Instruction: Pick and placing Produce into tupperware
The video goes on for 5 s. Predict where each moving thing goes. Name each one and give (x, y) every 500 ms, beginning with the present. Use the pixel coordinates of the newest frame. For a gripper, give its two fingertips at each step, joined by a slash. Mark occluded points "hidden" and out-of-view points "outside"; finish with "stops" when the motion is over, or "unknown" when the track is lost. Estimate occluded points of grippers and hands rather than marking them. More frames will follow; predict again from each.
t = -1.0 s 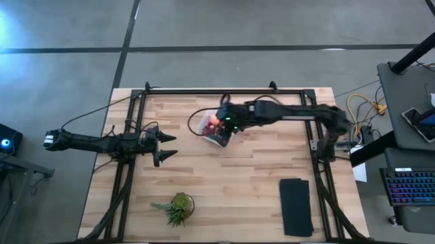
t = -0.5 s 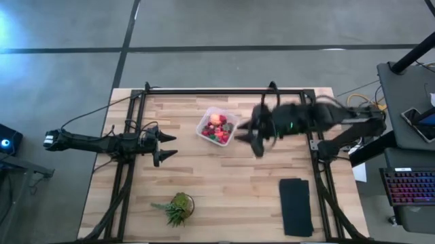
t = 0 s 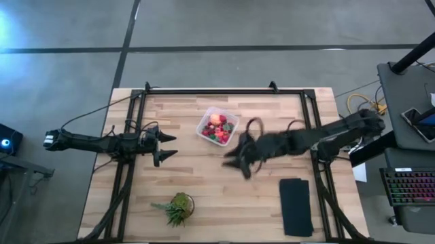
robot's right gripper: (222, 168)/(223, 161) (264, 140)/(264, 135) (271, 135)/(272, 132) (278, 134)/(278, 130) (276, 137)/(276, 133) stops

